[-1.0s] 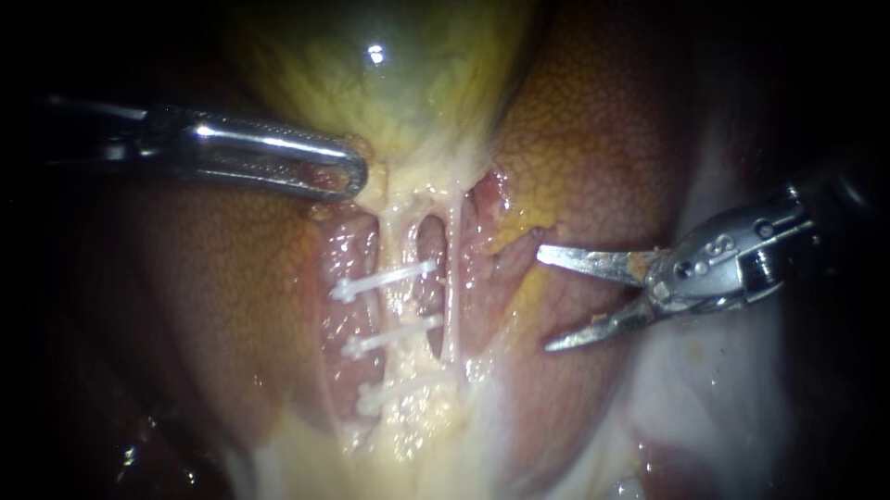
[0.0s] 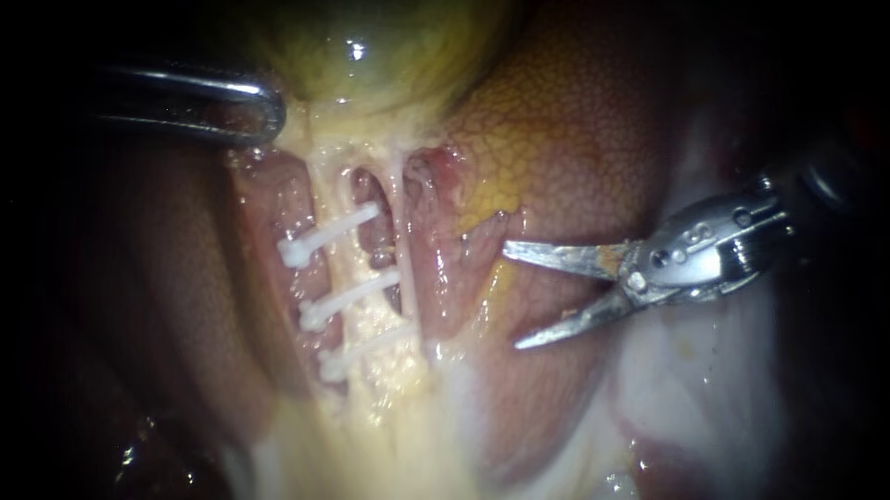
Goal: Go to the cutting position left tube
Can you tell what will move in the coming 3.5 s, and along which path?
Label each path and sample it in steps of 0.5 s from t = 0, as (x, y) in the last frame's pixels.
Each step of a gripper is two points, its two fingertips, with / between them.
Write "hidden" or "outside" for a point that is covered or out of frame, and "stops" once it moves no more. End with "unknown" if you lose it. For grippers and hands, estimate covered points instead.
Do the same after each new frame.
pale tube with white clips: (356, 275) (359, 279) (360, 281) (360, 281) (359, 282) (359, 283) (350, 284) (341, 286)
left gripper: (282, 114)/(278, 121) (286, 119)/(282, 126) (289, 122)/(285, 129) (291, 123)/(286, 130) (292, 124)/(288, 131) stops
right gripper: (505, 249)/(515, 346) (426, 229)/(441, 322) (392, 225)/(407, 310) (378, 234)/(384, 313) (364, 244)/(361, 317) (350, 253)/(338, 321) (295, 256)/(305, 328) (240, 260)/(273, 336)

